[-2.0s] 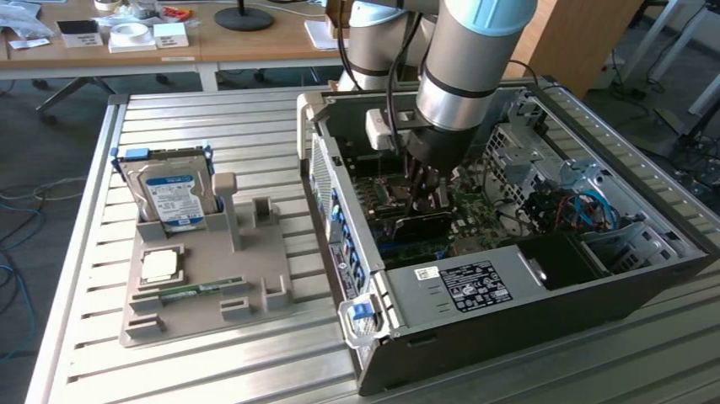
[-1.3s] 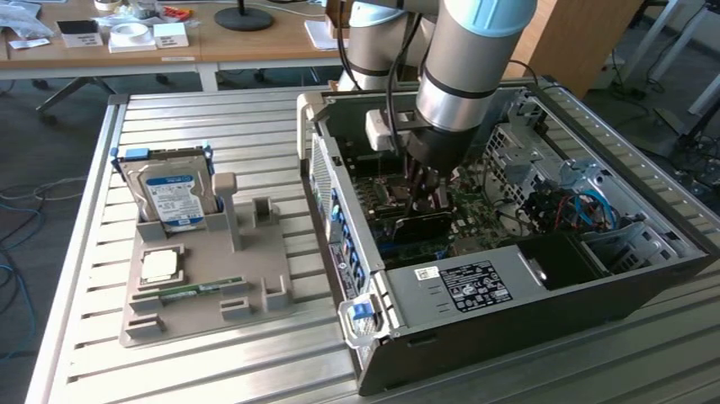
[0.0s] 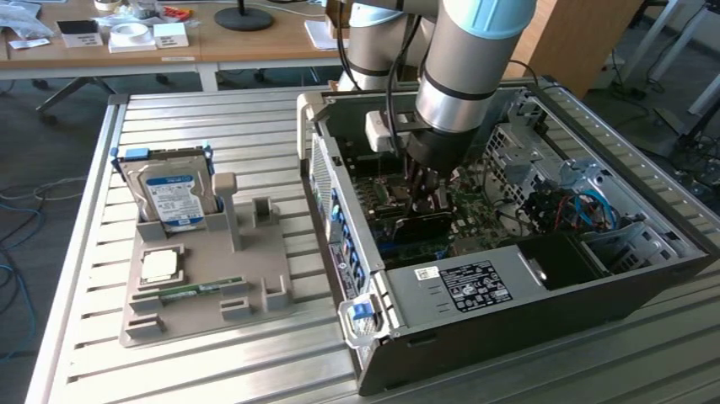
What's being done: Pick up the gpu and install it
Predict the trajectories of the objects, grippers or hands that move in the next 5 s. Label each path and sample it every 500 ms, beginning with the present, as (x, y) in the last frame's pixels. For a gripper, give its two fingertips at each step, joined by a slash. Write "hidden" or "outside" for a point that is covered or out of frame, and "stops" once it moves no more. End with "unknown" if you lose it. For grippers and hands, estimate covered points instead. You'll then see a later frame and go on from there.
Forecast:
gripper: (412, 213)/(413, 213) (412, 213)/(412, 213) (412, 213)/(412, 213) (412, 213)/(412, 213) (412, 213)/(412, 213) (412, 213)/(412, 213) (412, 213)/(413, 213) (413, 209)/(413, 210) (415, 204)/(415, 205) (417, 196)/(418, 197) (420, 189)/(420, 189)

